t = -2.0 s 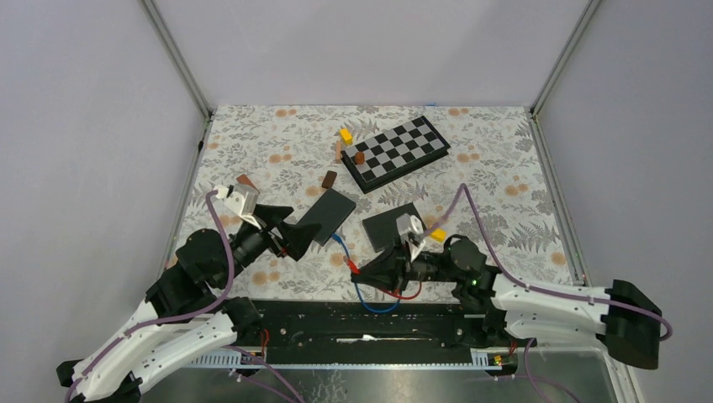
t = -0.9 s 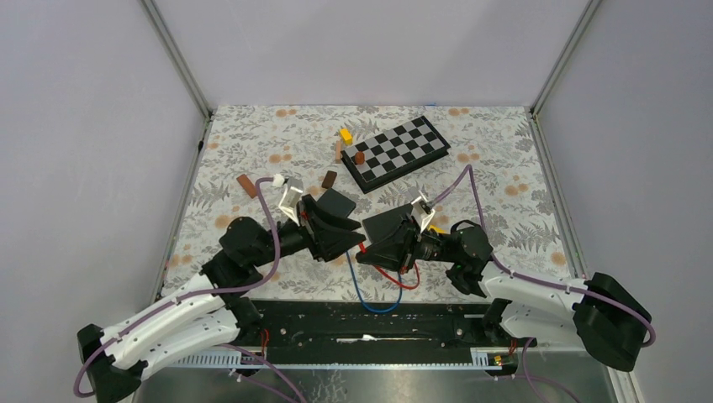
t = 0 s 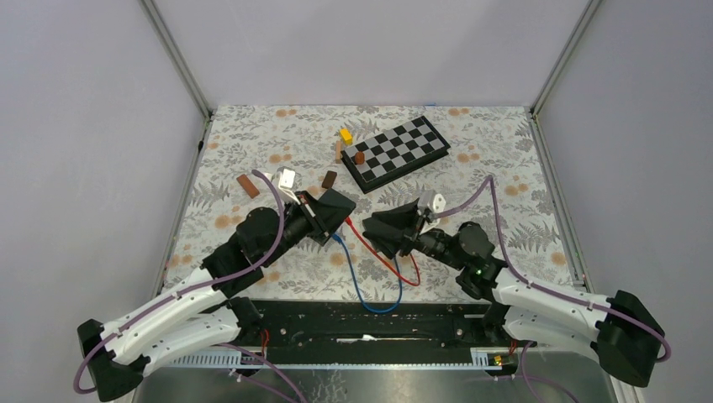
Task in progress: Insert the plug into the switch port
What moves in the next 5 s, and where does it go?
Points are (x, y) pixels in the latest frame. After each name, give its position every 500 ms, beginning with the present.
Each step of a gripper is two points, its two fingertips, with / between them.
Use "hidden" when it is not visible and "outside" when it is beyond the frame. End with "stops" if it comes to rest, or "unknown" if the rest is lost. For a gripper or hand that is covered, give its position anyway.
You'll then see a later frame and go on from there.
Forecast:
red cable with plug: (390, 262) (390, 261) (390, 259) (400, 263) (410, 267) (407, 262) (403, 256) (401, 265) stops
robot's left gripper: (348, 208)/(349, 208) (346, 207)/(346, 206) (345, 208)/(345, 208) (324, 198)/(340, 205) (315, 204)/(328, 214) (319, 205)/(331, 221) (328, 204)/(342, 217) (351, 214)/(361, 235) (367, 229)/(369, 247) (369, 238)/(369, 243) (370, 242)/(370, 242)
robot's right gripper: (363, 232)/(371, 214) (342, 228)/(349, 216) (341, 216)/(341, 216) (356, 223)/(356, 223) (379, 255)/(379, 255) (382, 260)/(382, 260) (371, 225)/(371, 225) (363, 246)/(363, 246) stops

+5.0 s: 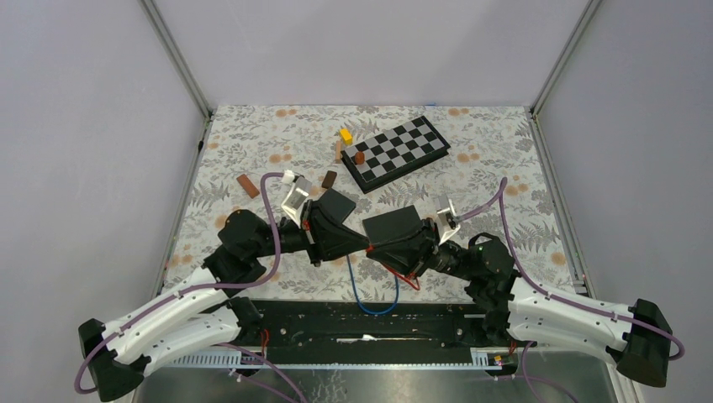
robot's left gripper: (370, 242)/(370, 242) (367, 221)/(367, 221) (355, 216)/(355, 216) (357, 218)/(357, 218) (357, 218)/(357, 218) (348, 215)/(368, 212) (308, 194)/(331, 184) (298, 193)/(322, 184) (318, 193)/(338, 188) (321, 189)/(342, 186) (337, 198)/(352, 198)
robot's right gripper: (366, 249)/(366, 249) (374, 240)/(387, 216) (364, 237)/(376, 218) (357, 231)/(363, 221) (358, 229)/(361, 224) (366, 221)/(366, 221) (381, 228)/(381, 228) (354, 239)/(354, 239) (356, 237)/(356, 237) (374, 227)/(374, 227) (374, 232)/(374, 232)

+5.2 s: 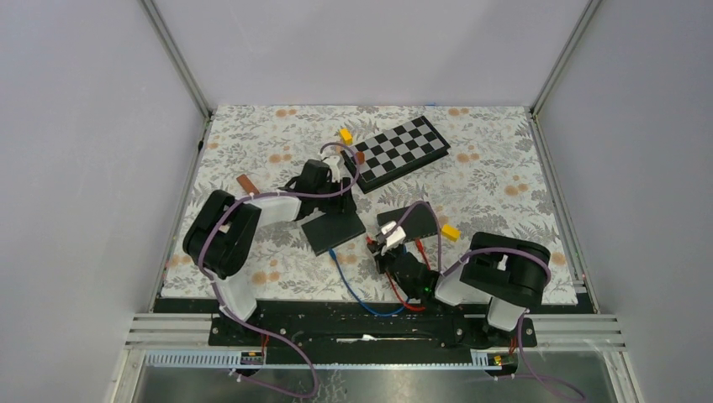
robot's left gripper: (341, 206)/(356, 207) (327, 211)/(346, 210) (321, 214)/(338, 212) (324, 213)/(341, 212) (330, 210)/(346, 209) (332, 209)/(347, 208) (334, 208)/(347, 208) (331, 206)/(344, 206) stops
robot's right gripper: (370, 242)/(370, 242) (362, 253)/(362, 253) (358, 249)/(358, 249) (358, 244)/(358, 244) (357, 244)/(357, 244) (358, 243)/(358, 243) (358, 241)/(358, 241) (357, 238)/(357, 238) (357, 236)/(357, 236) (358, 232)/(358, 232) (362, 227)/(362, 227)

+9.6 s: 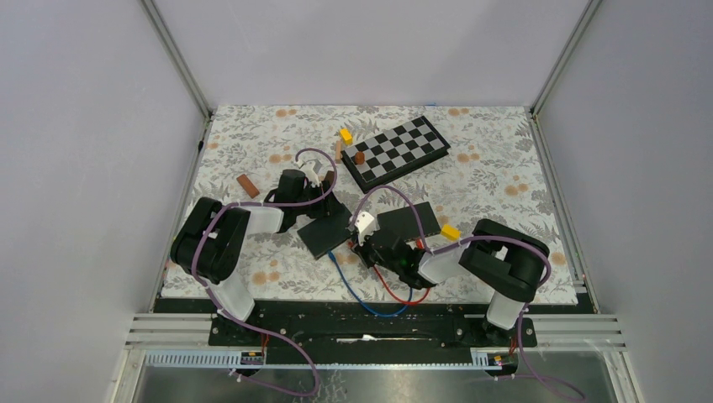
red cable with plug: (394, 278) (394, 278) (394, 278) (393, 278) (393, 277) (392, 276) (393, 276) (397, 279) (395, 263) (387, 271) (387, 274)
robot's left gripper: (333, 210)/(344, 209) (333, 210)/(344, 209) (333, 210)/(344, 209) (330, 210)/(341, 209) (327, 210)/(338, 208) (326, 209)/(337, 208) (324, 207)/(335, 205) (312, 216)/(327, 212) (304, 218)/(321, 212) stops
robot's right gripper: (354, 246)/(354, 246) (353, 245)/(353, 245) (352, 245)/(352, 245) (352, 243)/(352, 243) (352, 241)/(352, 241) (346, 244)/(346, 244) (348, 238)/(348, 238) (354, 248)/(354, 248) (354, 228)/(354, 228) (345, 244)/(345, 244) (348, 248)/(348, 248)

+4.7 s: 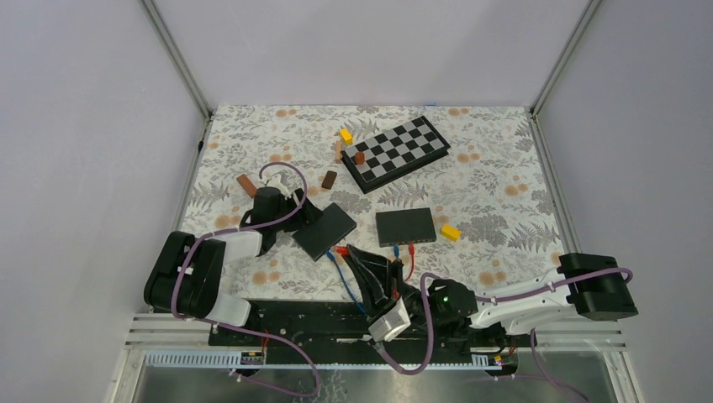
red cable with plug: (385, 275) (388, 273) (390, 271) (389, 270) (387, 268) (388, 265) (390, 262) (392, 268) (393, 276) (395, 266) (399, 253)
robot's left gripper: (305, 218)/(321, 212) (305, 218)/(321, 211) (305, 217)/(321, 211) (305, 218)/(321, 211) (305, 217)/(321, 211) (306, 217)/(321, 211) (305, 217)/(321, 211) (306, 217)/(321, 211) (306, 217)/(321, 211) (303, 206)/(317, 200) (320, 176)/(328, 184)
robot's right gripper: (343, 250)/(343, 250) (353, 243)/(353, 243) (352, 241)/(352, 241) (351, 241)/(351, 241) (349, 239)/(349, 239) (348, 240)/(348, 240) (353, 234)/(353, 234) (352, 249)/(352, 249) (355, 253)/(355, 253) (367, 229)/(367, 229) (378, 216)/(378, 216)

